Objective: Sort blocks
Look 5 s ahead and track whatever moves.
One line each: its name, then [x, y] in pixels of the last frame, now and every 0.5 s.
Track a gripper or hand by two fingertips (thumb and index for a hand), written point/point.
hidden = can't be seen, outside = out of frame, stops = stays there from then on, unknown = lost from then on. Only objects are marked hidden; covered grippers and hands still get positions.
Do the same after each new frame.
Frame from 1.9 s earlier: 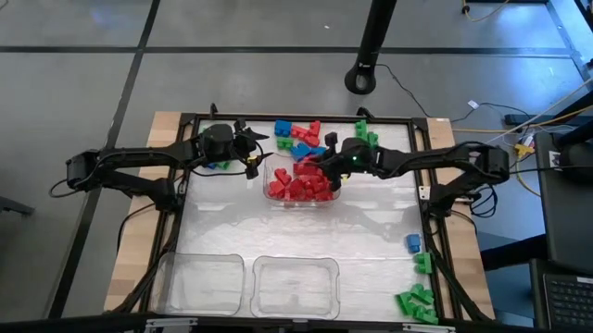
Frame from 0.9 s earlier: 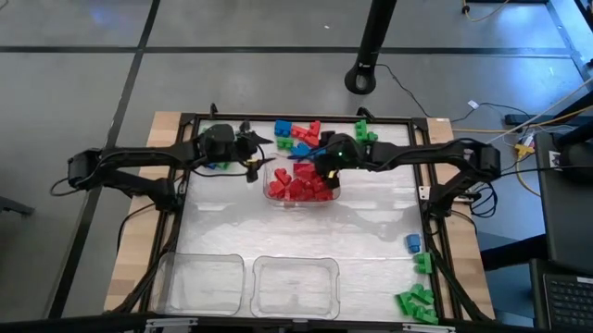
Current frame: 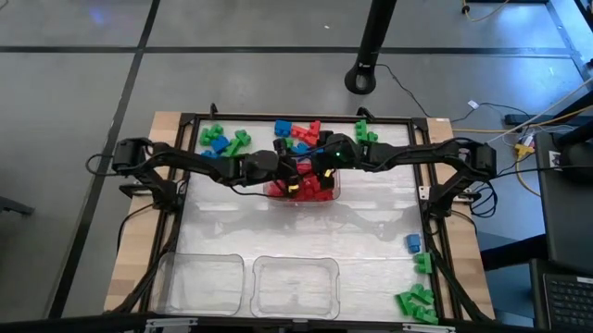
hand on the right: outside outside [372, 327]/[379, 312] [367, 316]/[368, 299] [365, 300]/[362, 283] [362, 291]/[358, 275] [358, 289]/[354, 273] [356, 289]/[351, 274] [356, 289]/[352, 274] [361, 291]/[357, 275] [370, 295]/[368, 278]
robot's left gripper: [307, 155]/[310, 170] [294, 156]/[297, 171] [278, 144]/[282, 158] [272, 140]/[278, 154] stops
robot's right gripper: [307, 169]/[307, 151] [307, 170]/[307, 152] [327, 138]/[330, 120] [331, 130]/[328, 115] [328, 128]/[323, 114] [329, 127]/[323, 114] [323, 122]/[317, 110] [321, 124]/[316, 111] [320, 124]/[316, 111] [322, 123]/[319, 109] [333, 127]/[330, 111]

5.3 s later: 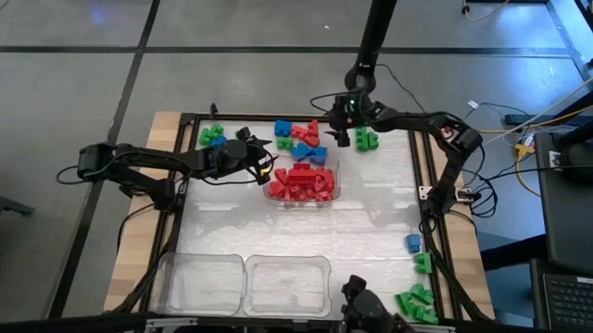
hand on the left: outside outside outside outside outside outside [248, 320]/[241, 303] [266, 301]/[260, 282] [265, 302]/[260, 284] [265, 313]/[260, 296] [254, 325]/[248, 312]
robot's left gripper: [272, 141]/[278, 155] [272, 142]/[278, 156] [272, 142]/[278, 156] [272, 139]/[278, 153] [262, 122]/[270, 135] [270, 116]/[277, 129] [286, 104]/[292, 116] [297, 103]/[301, 114] [296, 108]/[300, 119] [296, 111]/[299, 124] [292, 115]/[296, 127]
robot's right gripper: [325, 132]/[325, 115] [316, 132]/[315, 116] [316, 133]/[316, 118] [317, 132]/[316, 117] [318, 121]/[319, 105] [319, 139]/[318, 124] [328, 143]/[327, 128] [328, 157]/[328, 141] [326, 158]/[325, 141] [326, 156]/[326, 139] [319, 144]/[322, 128]

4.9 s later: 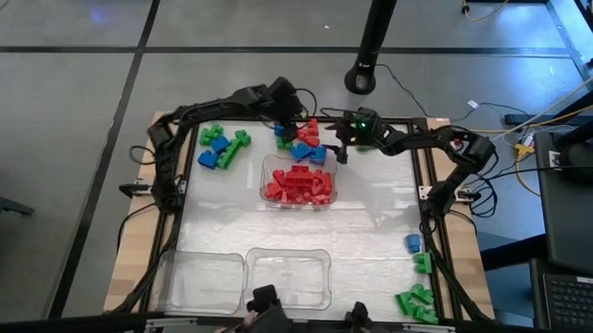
red rounded block: [310, 140] [310, 140] [312, 139] [313, 138] [315, 138] [317, 138] [318, 155] [319, 172] stops
hand on the left: [259, 324]/[254, 310] [233, 331]/[225, 321] [231, 331]/[223, 325] outside outside outside outside outside outside outside outside
robot's left gripper: [294, 116]/[298, 128] [278, 111]/[284, 123] [276, 113]/[282, 125] [278, 117]/[283, 130] stops
robot's right gripper: [323, 145]/[326, 129] [313, 147]/[315, 133] [312, 145]/[315, 133] [315, 144]/[317, 136] [315, 142]/[315, 136] [319, 135]/[320, 128] [319, 165]/[317, 158] [323, 174]/[321, 164] [333, 149]/[332, 129] [334, 134]/[336, 117] [327, 129]/[327, 111]

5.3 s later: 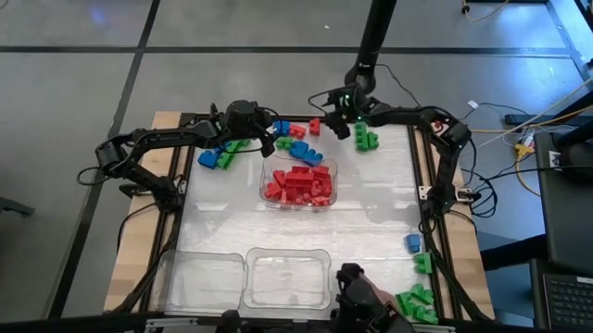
small red block: [314, 127] [314, 127] [314, 127] [314, 127] [314, 127] [315, 127] [317, 127] [319, 128] [320, 128] [324, 132] [335, 142]
hand on the right: [362, 292]/[360, 275] [360, 291]/[357, 274] [357, 290]/[353, 273] [356, 291]/[352, 275] [359, 296]/[358, 281] [359, 303]/[364, 287] [355, 310]/[364, 290] [351, 318]/[365, 293] [345, 316]/[360, 292] [347, 317]/[362, 295] outside
robot's right gripper: [326, 123]/[323, 106] [323, 128]/[318, 112] [323, 125]/[318, 112] [321, 126]/[317, 114] [320, 130]/[315, 117] [323, 134]/[317, 122] [320, 133]/[315, 120] [328, 129]/[324, 115] [320, 129]/[318, 115] [325, 135]/[323, 122] [337, 142]/[336, 129]

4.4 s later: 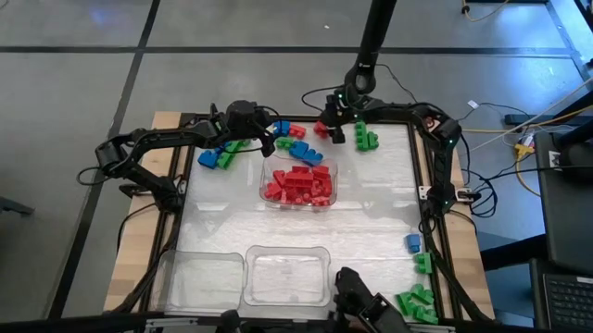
small red block: [322, 130] [335, 142] [335, 142] [335, 141] [335, 141] [328, 139] [322, 146] [320, 165] [319, 182] stops
robot's right gripper: [323, 133]/[321, 119] [336, 142]/[335, 129] [335, 149]/[334, 134] [337, 149]/[337, 132] [337, 145]/[337, 137] [340, 140]/[339, 132] [318, 165]/[314, 156] [321, 182]/[315, 170] [329, 171]/[321, 155] [332, 146]/[328, 130] [325, 129]/[324, 114]

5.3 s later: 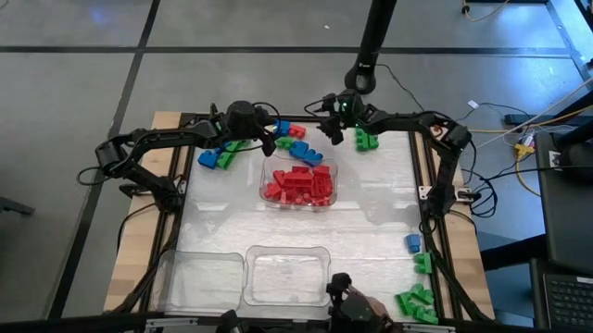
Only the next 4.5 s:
red rectangular block: [297, 131] [297, 131] [297, 131] [297, 131] [297, 131] [299, 133] [302, 135] [308, 139] [310, 141] [314, 142]
empty clear container: [287, 276] [287, 276] [287, 276] [288, 275] [288, 273] [289, 265] [291, 261] stops
hand on the left: outside outside outside [255, 329]/[248, 317] [262, 325]/[256, 310] [264, 321]/[258, 305] [268, 320]/[264, 304] [278, 325]/[272, 312] stops
hand on the right: [344, 298]/[350, 287] [351, 307]/[357, 291] [356, 312]/[360, 293] outside outside outside outside outside outside outside
robot's left gripper: [278, 122]/[284, 134] [278, 122]/[284, 133] [282, 117]/[289, 127] [293, 121]/[300, 131] [293, 127]/[296, 131] [292, 124]/[294, 126] [296, 127]/[296, 127] [313, 135]/[313, 136] [305, 129]/[305, 129] [306, 136]/[306, 136]
robot's right gripper: [317, 127]/[314, 112] [313, 123]/[310, 108] [331, 132]/[326, 116] [335, 142]/[331, 126] [335, 146]/[332, 130] stops

